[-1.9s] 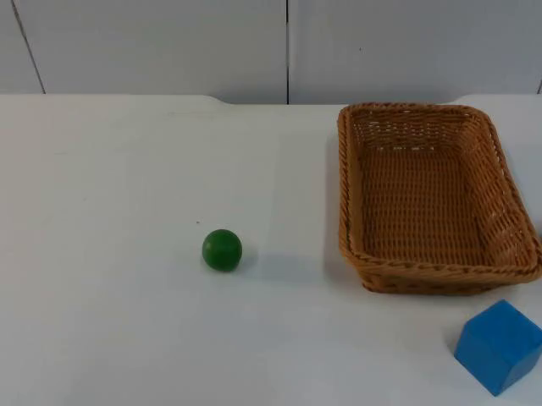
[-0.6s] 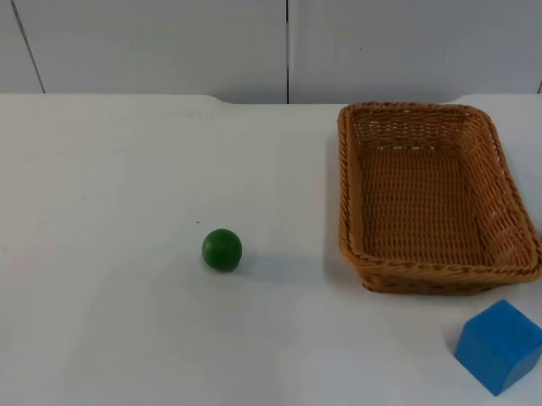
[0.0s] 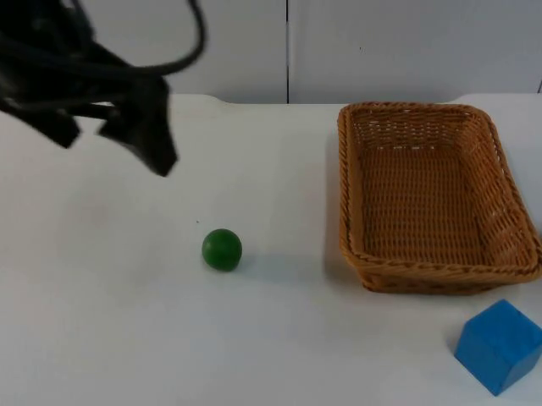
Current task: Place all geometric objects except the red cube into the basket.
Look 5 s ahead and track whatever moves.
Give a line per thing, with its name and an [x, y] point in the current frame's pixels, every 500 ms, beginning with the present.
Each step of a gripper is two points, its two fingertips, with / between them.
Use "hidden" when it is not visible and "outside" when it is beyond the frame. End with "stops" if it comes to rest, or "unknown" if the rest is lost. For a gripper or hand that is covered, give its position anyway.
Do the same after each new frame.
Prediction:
green ball: [222, 250] [222, 250] [222, 250] [222, 251] [212, 183] [265, 117] [314, 131] [357, 163] [401, 195] [423, 184] [450, 188]
robot's left gripper: [74, 143]/[148, 163] [188, 190]/[247, 218] [200, 231]/[256, 259] [213, 251]/[240, 266] [204, 194]/[236, 207] [238, 116]/[272, 129] [371, 144]/[402, 159] [385, 200]/[414, 217] [389, 201]/[438, 225] [385, 142]/[441, 166] [349, 142]/[404, 169]

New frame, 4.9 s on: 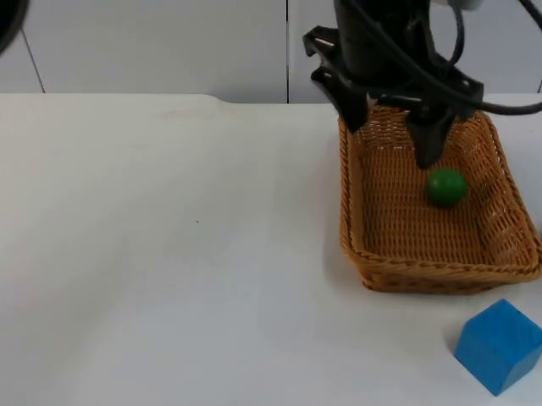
green ball: [446, 188] [464, 187] stops
blue cube: [500, 347] [500, 347] [500, 347] [500, 347] [500, 347] [500, 347] [500, 347] [499, 347] [494, 346] [478, 333] [480, 249]
robot's left gripper: [367, 132]/[423, 158] [224, 155]/[293, 184] outside/[84, 205] outside outside stops
robot's right gripper: outside outside outside outside outside outside outside [493, 384]/outside [469, 373]/outside [463, 347]/[509, 331] [469, 268]/[514, 247]

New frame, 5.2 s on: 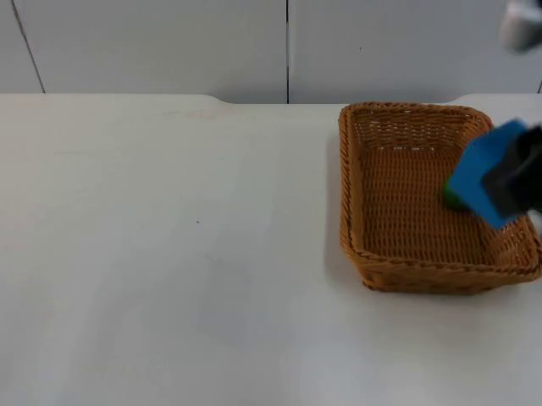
blue cube: [501, 173] [540, 150] [474, 150] [410, 184] [403, 198] stops
robot's right gripper: [502, 185]/outside outside [458, 151]/[498, 141] [396, 193]/[430, 182] [391, 201]/[430, 187] [431, 41]/[494, 26] outside outside outside outside outside

